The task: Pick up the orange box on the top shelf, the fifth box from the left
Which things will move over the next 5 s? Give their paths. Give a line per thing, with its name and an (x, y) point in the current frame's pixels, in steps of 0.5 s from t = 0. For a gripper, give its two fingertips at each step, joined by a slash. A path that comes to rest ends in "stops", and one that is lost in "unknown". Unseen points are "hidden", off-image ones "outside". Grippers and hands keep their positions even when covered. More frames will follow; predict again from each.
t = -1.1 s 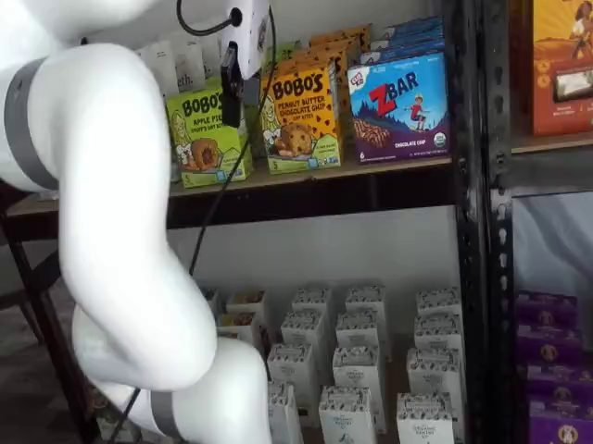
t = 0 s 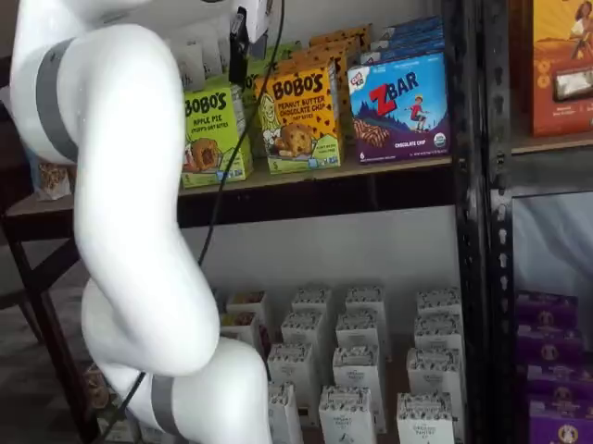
gripper: (240, 80)/(258, 57) (250, 70)/(267, 45) (263, 83)/(278, 56) (277, 97)/(290, 69) (281, 109)/(294, 84) (278, 115)/(291, 91) (277, 116)/(289, 92) (277, 115)/(286, 98) stops

